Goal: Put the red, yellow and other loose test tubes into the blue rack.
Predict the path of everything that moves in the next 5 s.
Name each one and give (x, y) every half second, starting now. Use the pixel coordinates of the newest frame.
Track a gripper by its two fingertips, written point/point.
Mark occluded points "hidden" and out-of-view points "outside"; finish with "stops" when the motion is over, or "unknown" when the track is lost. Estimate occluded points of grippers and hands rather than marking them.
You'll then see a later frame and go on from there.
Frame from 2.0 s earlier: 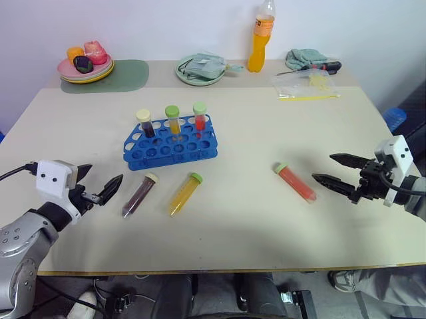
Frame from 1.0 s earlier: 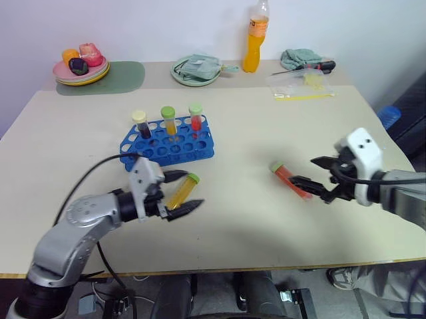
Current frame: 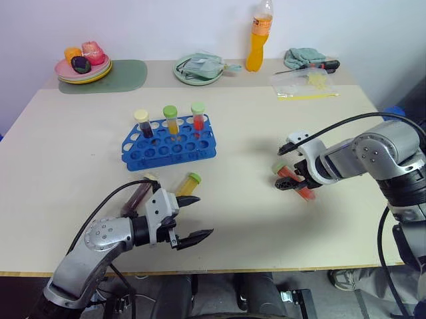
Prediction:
red test tube with pale green cap: (294, 182) (273, 151) (201, 117) (189, 121) (193, 124) (194, 127) (196, 132) (198, 138) (193, 139) (201, 138) (202, 138)
dark brown test tube with cream cap: (138, 195) (138, 195) (133, 197) (131, 197) (131, 197) (131, 197) (131, 197) (132, 197) (128, 200) (135, 196) (137, 195)
left gripper: (200, 199)/(214, 229) (196, 190)/(212, 221) (156, 158)/(179, 176) (130, 151)/(158, 166) (133, 152)/(160, 168) (136, 152)/(162, 168) (136, 152)/(164, 168) (135, 155)/(162, 171) (162, 170)/(190, 189) (169, 183)/(194, 196) (178, 179)/(194, 187)
right gripper: (292, 164)/(276, 185) (276, 144)/(265, 154) (207, 110)/(194, 116) (196, 115)/(182, 118) (199, 117)/(186, 121) (200, 121)/(188, 125) (202, 127)/(189, 130) (216, 108)/(194, 124) (243, 160)/(238, 195) (244, 168)/(241, 203) (240, 169)/(236, 205)

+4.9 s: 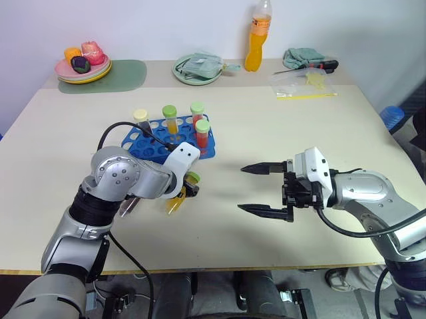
yellow test tube with green cap: (183, 193) (170, 180) (169, 118) (175, 124) (178, 128) (178, 131) (176, 140) stops
dark brown test tube with cream cap: (137, 195) (137, 195) hidden (136, 191) (134, 189) (133, 189) (131, 189) (131, 190) (131, 190) (126, 188) (123, 188)
left gripper: (180, 182)/(197, 190) (169, 169)/(183, 175) (160, 103)/(177, 104) (168, 112)/(184, 112) (170, 116)/(186, 117) (168, 116)/(187, 119) (153, 119)/(186, 130) (137, 145)/(166, 158) (121, 171)/(146, 186) (124, 177)/(138, 186) (123, 150)/(138, 158)
right gripper: (240, 169)/(237, 205) (238, 167)/(234, 203) (230, 148)/(219, 180) (237, 150)/(224, 177) (238, 150)/(225, 177) (239, 150)/(226, 177) (238, 151)/(225, 179) (236, 156)/(223, 185) (233, 161)/(222, 192) stops

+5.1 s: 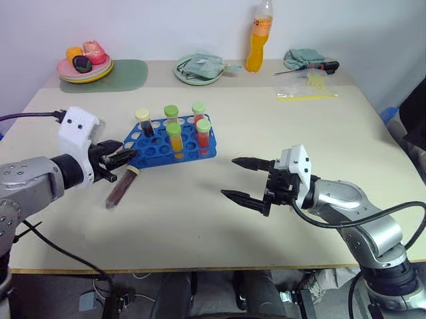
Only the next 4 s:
dark brown test tube with cream cap: (122, 187) (122, 187) (120, 188) (107, 186) (124, 112) (145, 128) (151, 135) (150, 141) (148, 144)
left gripper: (123, 144)/(138, 152) (104, 154)/(130, 176) (114, 173)/(134, 187) (104, 178)/(115, 186) (114, 110)/(132, 110) (137, 123)/(152, 122) (143, 131)/(159, 132) (133, 138)/(155, 141) (114, 141)/(147, 147)
right gripper: (231, 160)/(220, 190) (226, 161)/(216, 191) (228, 162)/(217, 193) (228, 162)/(217, 193) (220, 158)/(209, 190) (220, 156)/(208, 187) (220, 156)/(208, 187) (228, 152)/(217, 183) (242, 147)/(230, 177)

